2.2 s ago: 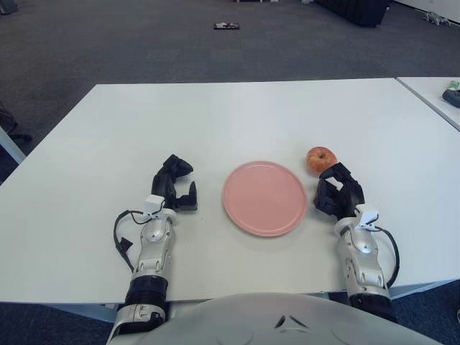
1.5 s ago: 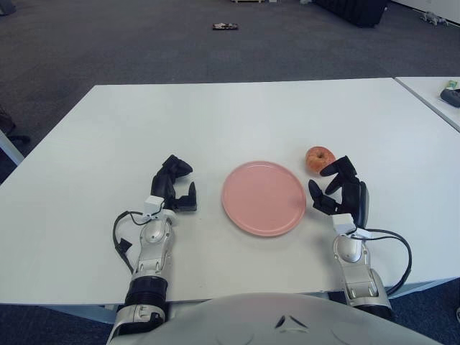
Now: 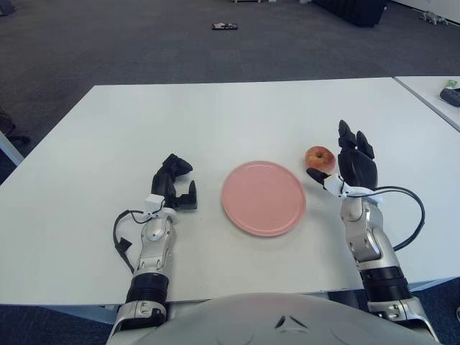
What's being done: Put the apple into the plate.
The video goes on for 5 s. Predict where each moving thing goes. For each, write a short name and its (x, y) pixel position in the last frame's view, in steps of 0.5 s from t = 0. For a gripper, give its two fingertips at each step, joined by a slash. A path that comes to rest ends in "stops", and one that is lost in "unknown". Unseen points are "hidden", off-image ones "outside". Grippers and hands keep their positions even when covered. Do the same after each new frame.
red apple: (320, 160) (320, 160) (320, 160) (319, 158) (318, 155) (317, 154) (316, 155) (315, 152) (314, 148) (308, 151) (293, 164)
right gripper: (307, 170)/(341, 121) (302, 167)/(331, 121) (297, 164)/(321, 121) (297, 160)/(315, 128) (297, 157)/(310, 135) (298, 154)/(305, 141) (298, 157)/(305, 146) (298, 154)/(305, 142) (298, 151)/(306, 138) (294, 156)/(301, 143) (286, 175)/(288, 160)

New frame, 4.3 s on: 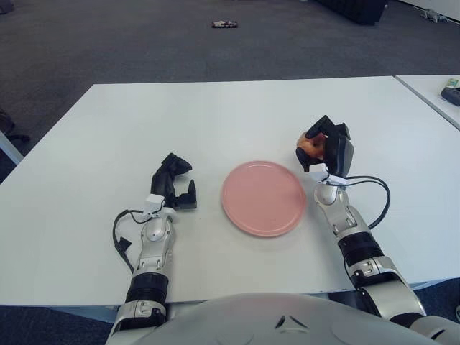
red apple: (313, 146) (299, 159) (285, 171) (275, 184) (272, 197) (268, 197) stops
right gripper: (298, 149)/(306, 136) (289, 167)/(293, 153) (280, 186)/(281, 171) (274, 202)/(271, 186) (272, 214)/(266, 198) (264, 217)/(254, 194) (257, 214)/(241, 164) (275, 199)/(262, 144) (299, 180)/(291, 127) (325, 165)/(320, 132) (329, 161)/(321, 155)

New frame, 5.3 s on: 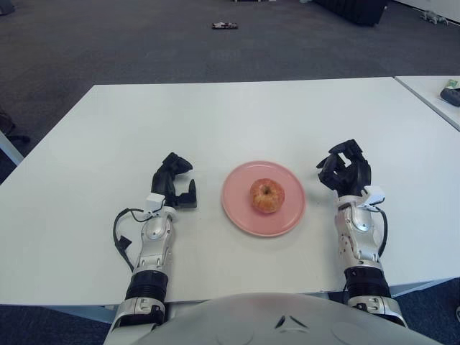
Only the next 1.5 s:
right gripper: (331, 156)/(317, 167) (326, 161)/(317, 167) (321, 166)/(316, 168) (318, 170)/(316, 168)

